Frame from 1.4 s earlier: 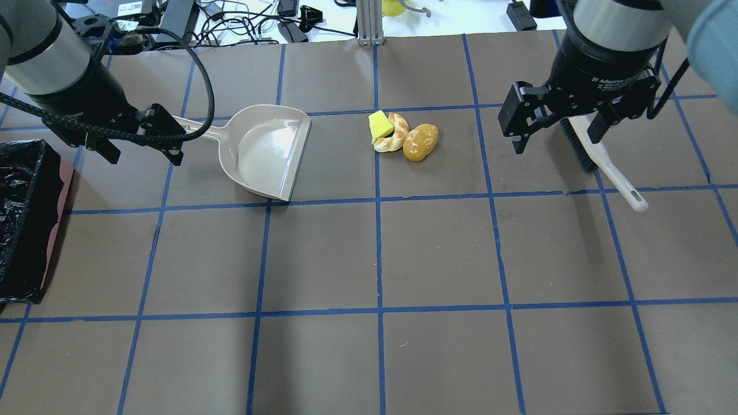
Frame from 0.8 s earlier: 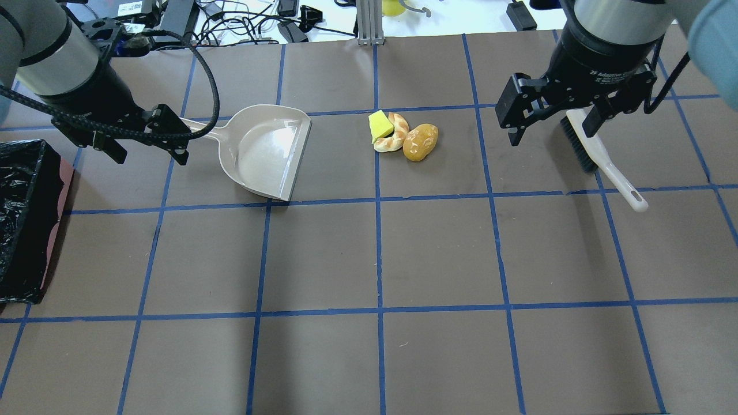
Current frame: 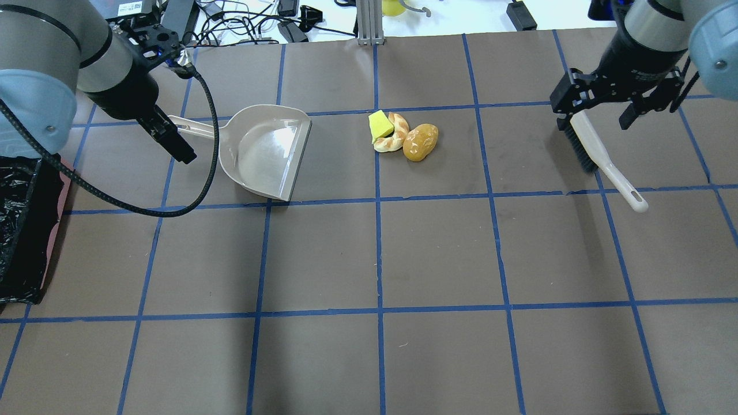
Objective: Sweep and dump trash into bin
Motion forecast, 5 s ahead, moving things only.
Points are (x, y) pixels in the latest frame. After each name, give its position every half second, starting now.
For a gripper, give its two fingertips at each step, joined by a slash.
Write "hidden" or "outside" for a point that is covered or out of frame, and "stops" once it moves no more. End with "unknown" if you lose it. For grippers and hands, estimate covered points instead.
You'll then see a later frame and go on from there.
white brush with black bristles: (598, 154) (598, 154) (598, 154) (598, 154) (593, 150) (578, 138) (544, 134) (488, 140) (431, 145) (403, 152) (382, 155)
toy croissant: (393, 135) (393, 135) (393, 135) (393, 135) (393, 135) (393, 135) (393, 135) (391, 135) (390, 135) (367, 132) (350, 129)
orange-brown toy potato: (421, 142) (421, 142) (421, 142) (421, 142) (421, 142) (421, 142) (420, 142) (417, 142) (414, 142) (386, 147) (365, 150)
robot's left gripper: (164, 127)/(192, 159) (171, 97)/(172, 138) (186, 102)/(179, 137) (192, 100)/(183, 130) (188, 110)/(179, 138) (193, 119)/(185, 146) (195, 124)/(188, 148) (198, 127)/(191, 149) (196, 130)/(193, 140) (196, 127)/(194, 138) (202, 126)/(200, 137)
robot's right gripper: (561, 126)/(619, 126) (612, 149)/(657, 141) (611, 186)/(649, 174) (610, 199)/(645, 187) (616, 200)/(633, 194) (612, 189)/(624, 186) (552, 178)/(566, 178) (477, 190)/(490, 191) (426, 191)/(439, 191) (393, 203)/(405, 203) (383, 199)/(395, 198)

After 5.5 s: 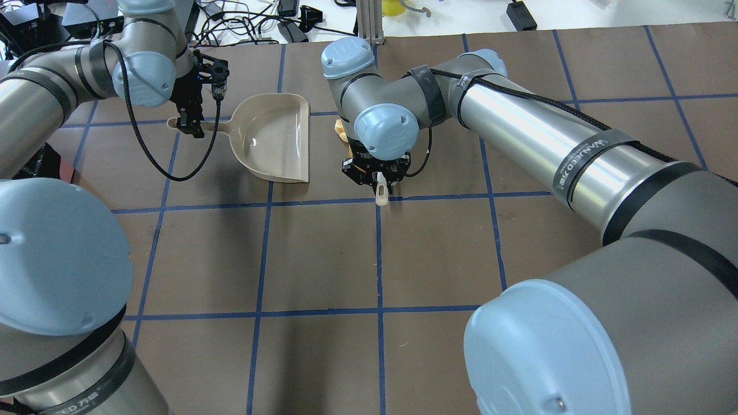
white brush with black bristles: (377, 150) (370, 151) (356, 152) (339, 153) (326, 154) (318, 152) (305, 148) (279, 150) (250, 155) (244, 152) (273, 147)
robot's right gripper: (379, 193)/(390, 192) (371, 192)/(382, 192) (352, 195)/(363, 195) (329, 194)/(340, 197) (310, 194)/(321, 199) (299, 191)/(310, 196) (284, 184)/(294, 190) (255, 187)/(266, 193) (225, 190)/(236, 196) (209, 190)/(221, 196) (251, 185)/(264, 190)

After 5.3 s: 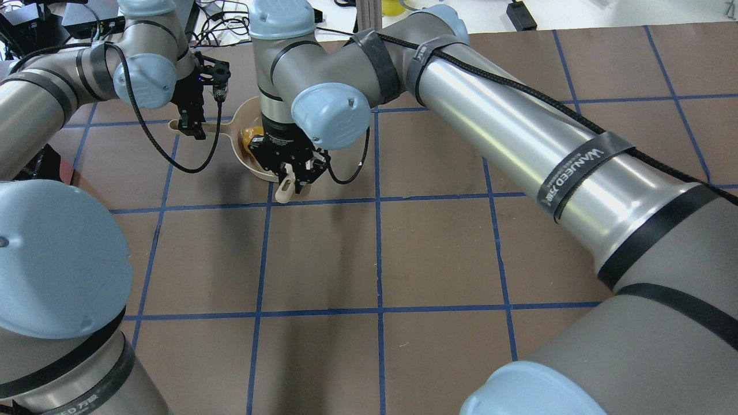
beige dustpan: (263, 136) (265, 136) (267, 132) (255, 119) (212, 111) (137, 119) (52, 137) (8, 165) hidden hidden hidden
white brush with black bristles: (300, 145) (389, 133) (472, 121) (534, 121) (572, 131) (591, 139) (597, 143) (595, 134) (593, 135) (593, 136) (598, 150)
yellow and green sponge: hidden hidden (289, 109) (275, 94) (230, 85) (156, 92) (67, 111) (11, 138) hidden hidden hidden
toy croissant: hidden hidden (290, 125) (277, 112) (233, 103) (160, 112) (73, 134) (12, 160) hidden hidden hidden
orange-brown toy potato: (257, 143) (259, 144) (261, 141) (246, 132) (201, 128) (125, 139) (35, 161) hidden hidden hidden hidden
robot's left gripper: (203, 129)/(202, 140) (203, 129)/(202, 140) (207, 127)/(206, 138) (197, 118)/(197, 129) (151, 116)/(151, 127) (66, 129)/(65, 141) outside outside outside outside outside
robot's right gripper: (287, 186)/(299, 190) (374, 181)/(388, 184) (464, 166)/(478, 167) (536, 165)/(550, 167) (579, 179)/(593, 180) (599, 181)/(613, 181) (607, 186)/(620, 186) (607, 176)/(620, 175) (604, 178)/(617, 176) (604, 179)/(617, 178) (602, 180)/(628, 177)

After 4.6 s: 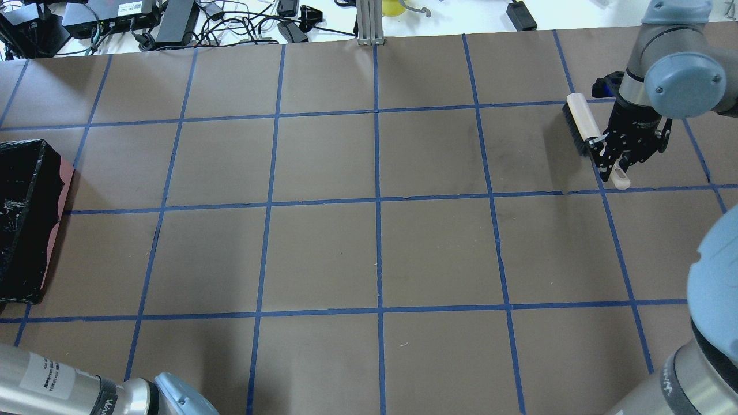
beige dustpan: hidden hidden hidden hidden hidden hidden hidden hidden hidden (62, 94) (164, 95)
white brush with black bristles: (593, 136) (599, 153) stops
yellow and green sponge: hidden hidden hidden hidden hidden (5, 180) (18, 193) (18, 193) (18, 193) (18, 193) hidden
toy croissant: hidden hidden hidden hidden hidden (4, 209) (10, 224) (10, 224) (10, 224) (10, 224) hidden
robot's left gripper: outside outside outside outside outside outside outside outside outside outside (95, 68)/(89, 81)
robot's right gripper: (604, 179)/(617, 178) (602, 180)/(629, 177) (602, 177)/(632, 174) (606, 151)/(649, 147) (582, 117)/(642, 114) (504, 107)/(569, 103) (489, 111)/(555, 106) (489, 121)/(554, 115) (495, 116)/(560, 109) (503, 112)/(567, 104) (502, 111)/(566, 105)

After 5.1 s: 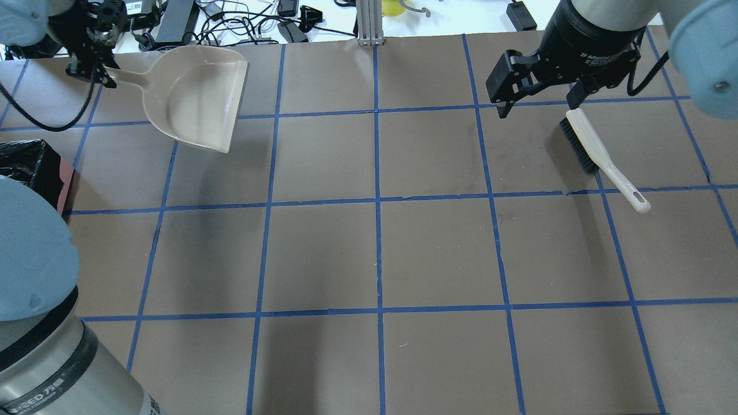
beige dustpan: (189, 96) (228, 114) (254, 128) (256, 136) stops
robot's left gripper: (115, 75)/(111, 87) (173, 103)/(170, 114) (192, 117)/(189, 127) (193, 125)/(190, 135) (193, 124)/(190, 136) (195, 118)/(192, 130) (200, 102)/(201, 115) (197, 92)/(203, 105) (175, 90)/(192, 103) (174, 104)/(205, 117) (170, 127)/(211, 133)

